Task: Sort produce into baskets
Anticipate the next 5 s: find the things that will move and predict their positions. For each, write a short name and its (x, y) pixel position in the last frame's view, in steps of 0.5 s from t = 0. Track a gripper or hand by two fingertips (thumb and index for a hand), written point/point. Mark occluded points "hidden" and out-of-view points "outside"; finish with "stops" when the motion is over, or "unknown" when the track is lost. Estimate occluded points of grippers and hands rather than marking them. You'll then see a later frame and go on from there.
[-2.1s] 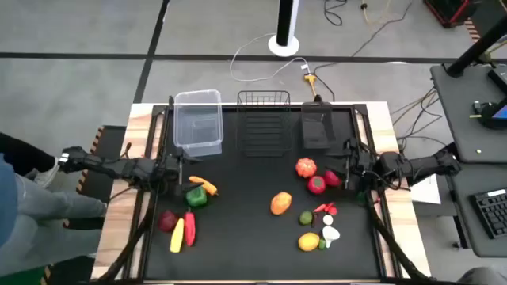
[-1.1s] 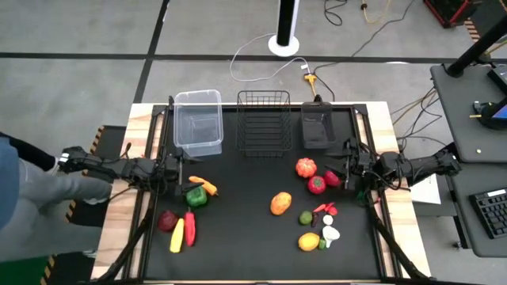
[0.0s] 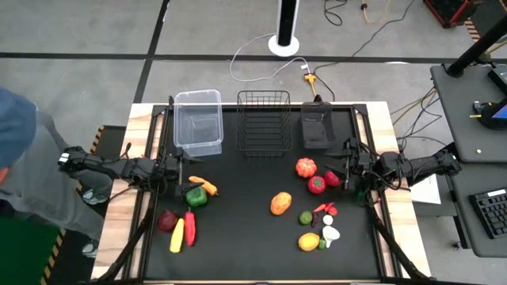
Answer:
left gripper: (203, 161)/(204, 183) (203, 159)/(203, 181) (201, 155)/(199, 176) (200, 152)/(194, 169) (207, 158)/(202, 175) (214, 169)/(210, 191) (214, 180)/(206, 203) (209, 192)/(203, 218) stops
right gripper: (325, 154)/(324, 167) (324, 154)/(324, 165) (325, 154)/(324, 161) (324, 151)/(323, 157) (317, 150)/(316, 157) (313, 153)/(311, 164) (320, 155)/(318, 174) (309, 162)/(307, 184) (298, 182)/(297, 206) (285, 187)/(290, 210) (280, 192)/(287, 213)

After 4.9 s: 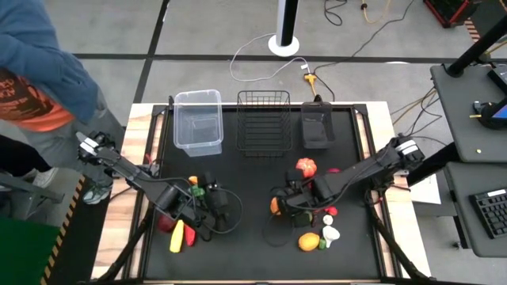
orange papaya: (280, 203) (280, 203) (280, 204) (275, 206) (269, 203) (261, 195) (263, 190) (259, 188) (251, 188) stops
left gripper: (207, 193)/(201, 219) (207, 193)/(201, 219) (206, 193)/(200, 219) (205, 194)/(200, 220) (206, 195)/(201, 221) (210, 196)/(204, 222) (232, 187)/(233, 212) (245, 180)/(248, 204) (250, 177)/(250, 200) stops
right gripper: (281, 191)/(288, 213) (276, 195)/(284, 215) (276, 196)/(284, 212) (271, 198)/(278, 214) (266, 194)/(272, 212) (263, 184)/(266, 204) (265, 180)/(267, 199) (261, 179)/(262, 198) (254, 179)/(254, 199) stops

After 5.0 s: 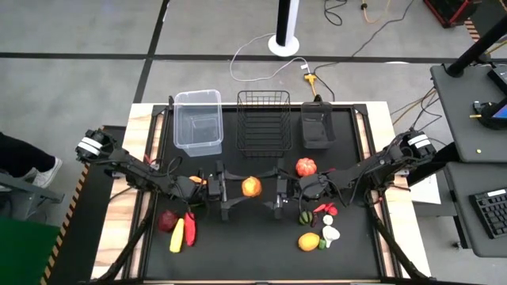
orange papaya: (251, 187) (253, 187) (254, 187) (253, 176) (235, 148) (214, 124) (207, 131) (203, 141) (199, 140) stops
left gripper: (249, 177)/(250, 198) (249, 176)/(251, 198) (249, 174)/(252, 197) (233, 176)/(233, 200) (205, 183)/(196, 206) (185, 190)/(173, 212) (177, 196)/(164, 216) (176, 198)/(163, 218) (176, 199)/(164, 219) (179, 200)/(167, 221) (181, 201)/(171, 223)
right gripper: (254, 177)/(254, 197) (256, 177)/(256, 197) (258, 177)/(257, 196) (257, 167)/(255, 187) (240, 138)/(236, 158) (219, 116)/(214, 133) (212, 116)/(207, 135) (221, 118)/(216, 141) (255, 129)/(251, 152) (292, 150)/(289, 172) (306, 169)/(307, 191)

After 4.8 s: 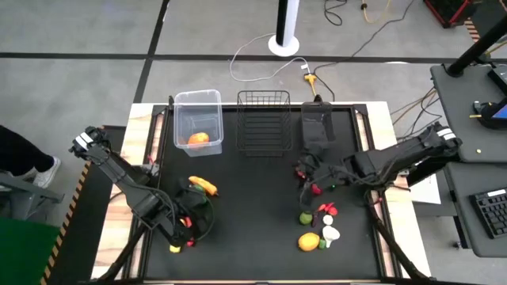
red tomato: (316, 184) hidden hidden hidden hidden hidden hidden (294, 188) (280, 156) (266, 124) (261, 113)
right gripper: (303, 165)/(302, 188) (311, 175)/(314, 196) (311, 176)/(315, 194) (311, 176)/(315, 193) (308, 176)/(312, 193) (304, 176)/(307, 193) (298, 178)/(302, 195) (292, 180)/(296, 197) (281, 149)/(280, 164) (270, 118)/(264, 132) (265, 106)/(257, 120)

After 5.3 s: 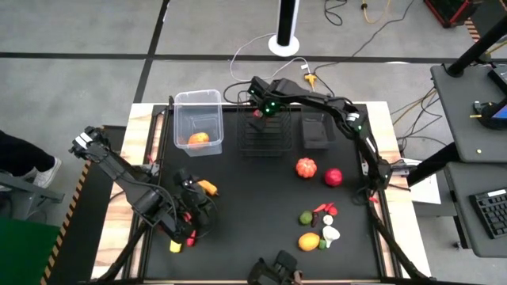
red tomato: (261, 114) (253, 122) (255, 122) (257, 122) stops
left gripper: (182, 198)/(173, 221) (182, 198)/(173, 221) (184, 199)/(175, 222) (185, 200)/(176, 223) (187, 201)/(177, 224) (189, 200)/(181, 224) stops
right gripper: (265, 108)/(257, 121) (269, 103)/(255, 123) (283, 122)/(272, 143) (296, 140)/(288, 162) (309, 159)/(305, 181) (305, 181)/(308, 202) (302, 200)/(310, 220) (301, 208)/(310, 225) (302, 211)/(310, 224) (294, 192)/(298, 203) (280, 158)/(280, 170)
hand on the left: outside outside outside outside outside outside (6, 57)/(34, 59) (15, 22)/(43, 32) outside outside outside
hand on the right: outside outside outside outside outside outside (45, 94)/(63, 103) (35, 60)/(57, 71) (39, 42)/(58, 54) outside outside

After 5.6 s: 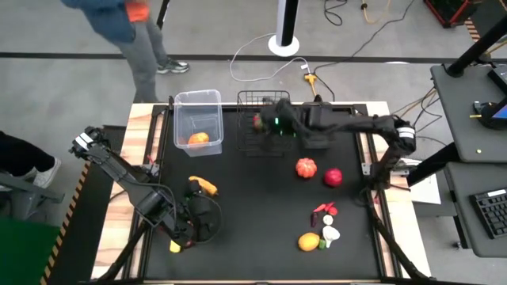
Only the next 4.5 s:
green lime: (261, 123) hidden (249, 137) stops
left gripper: (192, 204)/(181, 226) (189, 202)/(179, 225) (189, 202)/(178, 225) (189, 202)/(178, 225) (190, 202)/(180, 225) (195, 202)/(186, 226) (200, 202)/(192, 226) (205, 201)/(199, 225) (208, 197)/(204, 223) (207, 196)/(204, 221)
right gripper: (262, 117)/(259, 130) (268, 117)/(262, 134) (284, 117)/(276, 136) (303, 119)/(295, 139) (311, 128)/(305, 149) (305, 149)/(304, 170) (300, 169)/(303, 191) (296, 181)/(302, 203) stops

